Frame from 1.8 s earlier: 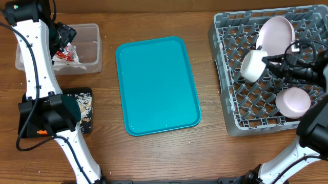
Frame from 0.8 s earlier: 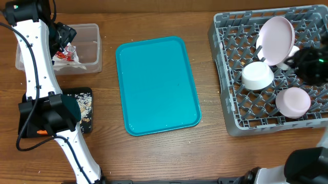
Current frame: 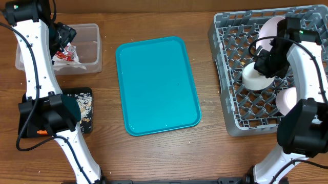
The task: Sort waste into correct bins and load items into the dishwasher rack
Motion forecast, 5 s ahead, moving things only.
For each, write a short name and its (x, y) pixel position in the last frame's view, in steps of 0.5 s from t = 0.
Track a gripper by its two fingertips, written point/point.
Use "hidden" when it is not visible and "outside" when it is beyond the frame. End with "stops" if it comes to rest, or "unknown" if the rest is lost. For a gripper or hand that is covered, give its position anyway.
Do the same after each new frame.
robot's right gripper: (260, 74)/(260, 74) (268, 85)/(268, 85) (264, 80)/(264, 80) (240, 101)/(242, 102) (221, 108)/(247, 120) (215, 104)/(240, 113) (212, 108)/(233, 109) (233, 101)/(256, 100) (240, 102)/(263, 104) stops

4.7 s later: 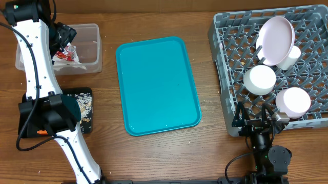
robot's left gripper: (53, 64)/(69, 43) (53, 64)/(69, 43) (48, 55)/(66, 30) (35, 52)/(55, 20) (51, 80)/(79, 61) (85, 91)/(110, 86) (93, 108)/(117, 107) (89, 108)/(116, 109) stops

